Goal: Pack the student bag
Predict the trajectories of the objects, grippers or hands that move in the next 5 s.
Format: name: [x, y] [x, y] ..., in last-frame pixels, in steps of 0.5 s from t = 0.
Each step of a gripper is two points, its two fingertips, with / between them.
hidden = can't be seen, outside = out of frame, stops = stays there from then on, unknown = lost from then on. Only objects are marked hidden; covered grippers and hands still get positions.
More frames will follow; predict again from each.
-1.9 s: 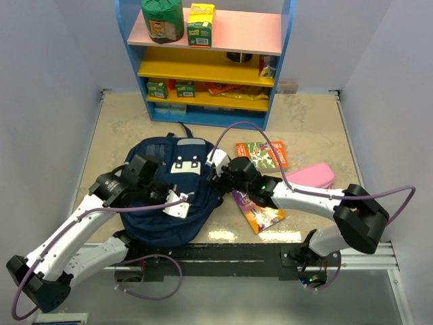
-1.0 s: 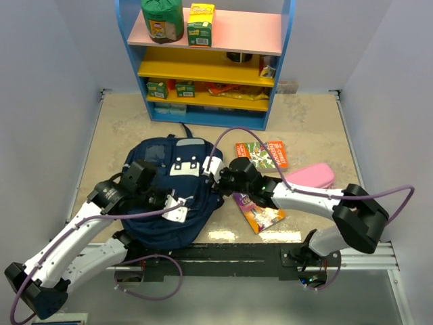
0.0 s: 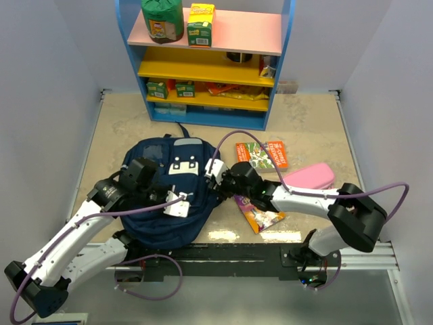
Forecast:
navy blue backpack: [170, 191] [170, 191] [170, 191] [177, 189] [188, 184] [186, 179] [185, 177] [184, 175] [186, 173] [189, 170] [189, 169]
orange and green book: [261, 156] [261, 156] [261, 156] [261, 156] [268, 156] stops
robot's left gripper: [176, 202]/[176, 202] [175, 202]/[175, 202] [176, 202]/[176, 202] [181, 201]/[181, 202] [182, 193]/[183, 193] [182, 186]/[182, 186] [182, 185]/[182, 186] [185, 187]/[185, 187] [189, 187]/[190, 187] [200, 171]/[201, 172] [197, 169]/[197, 169]
robot's right gripper: [211, 188]/[216, 178] [207, 187]/[208, 182] [208, 181]/[208, 181] [212, 186]/[212, 186] [220, 191]/[221, 190] [211, 199]/[214, 196] [213, 194]/[214, 193] [206, 206]/[207, 205] [185, 207]/[186, 206] [159, 204]/[160, 203] [145, 200]/[146, 198]

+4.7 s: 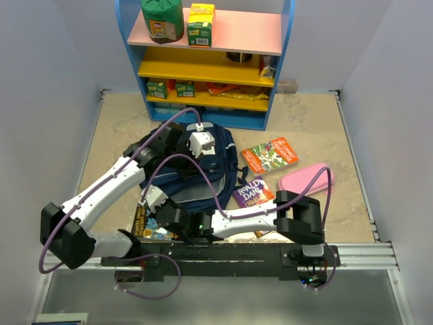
pink pencil case: [306, 181] [306, 181] [306, 181] [306, 181] [305, 180] [304, 179] [301, 175] [299, 172] stops
robot's left gripper: [200, 172]/[200, 172] [194, 156]/[194, 156] [191, 150]/[191, 150] [190, 151]/[190, 151] [190, 154]/[191, 154] stops
robot's right gripper: [154, 204]/[155, 203] [143, 199]/[149, 193] [198, 158]/[218, 156] [288, 162]/[304, 178] [303, 172]/[316, 191] [301, 168]/[314, 187] [296, 164]/[310, 182] [300, 164]/[308, 174] [302, 146]/[303, 147] [265, 149]/[282, 160] [276, 150]/[294, 162]

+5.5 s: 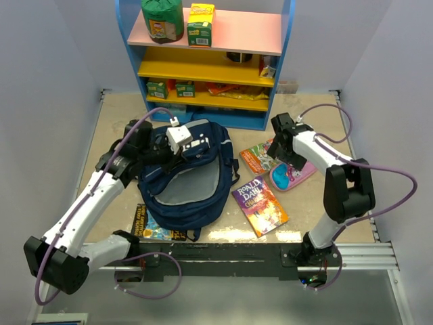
robot's left gripper: [186, 159]/[186, 159] [185, 160]/[185, 161] [184, 161]/[184, 161] [184, 161]/[184, 162] [184, 163]/[184, 163] [183, 166]/[183, 166] [184, 167]/[184, 168] stops
robot's right gripper: [276, 158]/[296, 168] [277, 167]/[297, 175] [278, 168]/[294, 176] [280, 171]/[285, 174] [277, 168]/[297, 181] [275, 166]/[294, 180] [277, 169]/[295, 182] [276, 170]/[295, 182] [274, 171]/[294, 182] [267, 171]/[284, 177] [271, 162]/[291, 174]

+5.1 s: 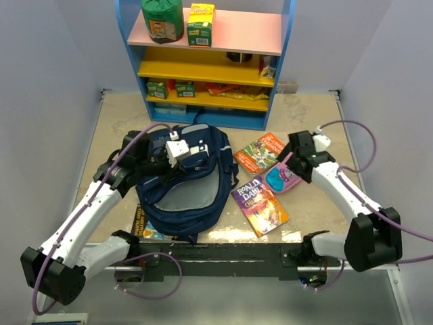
navy blue backpack: [184, 180] [184, 180] [184, 180] [183, 180] [180, 181] stops
pink pencil case: [288, 173] [286, 170] [283, 167] [277, 164] [266, 158] [257, 154] [236, 169] [200, 194] [194, 185] [189, 178] [191, 177]
orange and green book: [262, 154] [261, 153] [259, 152] [254, 150] [244, 148] stops
robot's right gripper: [284, 159]/[302, 173] [298, 164]/[313, 181] [288, 154]/[298, 169] [283, 156]/[291, 167] [270, 154]/[274, 158] [270, 146]/[274, 150] [247, 162]/[250, 164] [208, 181]/[213, 184] [195, 159]/[199, 162] [205, 161]/[213, 164] [184, 207]/[195, 201]

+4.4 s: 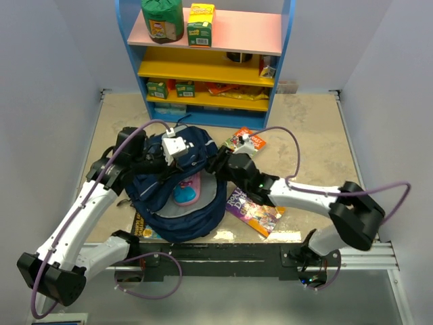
navy blue backpack: [177, 183] [177, 182] [181, 176] [182, 171] stops
robot's left gripper: [182, 169]/[182, 169] [186, 169]/[186, 169] [196, 153]/[196, 153] [174, 135]/[184, 150] [136, 166]/[141, 182] [141, 169]/[143, 190] [158, 179]/[155, 198] [157, 177]/[157, 178] stops
robot's right gripper: [203, 161]/[213, 165] [188, 201]/[199, 196] [162, 226]/[179, 215] [163, 209]/[183, 202] [171, 200]/[191, 195] [170, 206]/[189, 200] [178, 201]/[195, 195] [175, 201]/[190, 194] [153, 201]/[167, 188] [155, 201]/[171, 192] [162, 199]/[176, 197]

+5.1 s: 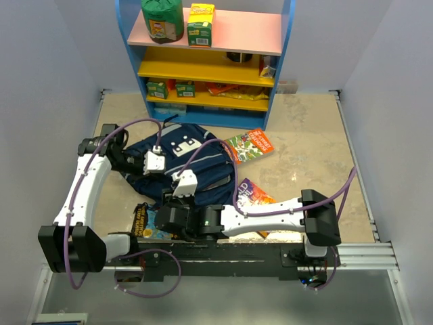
robot's left gripper: [159, 177]/[159, 178] [159, 179]/[159, 180] [160, 182]/[160, 183] [164, 184]/[164, 185] [163, 185]/[163, 186] [160, 188]/[160, 189] [157, 184]/[155, 193] [175, 162]/[174, 188] [203, 163]/[208, 187] [204, 166]/[210, 190] [206, 176]/[206, 176]
robot's right gripper: [164, 198]/[177, 196] [168, 193]/[175, 192] [177, 193]/[177, 193] [188, 200]/[188, 200] [205, 204]/[205, 204] [222, 195]/[222, 195] [228, 180]/[228, 180] stops

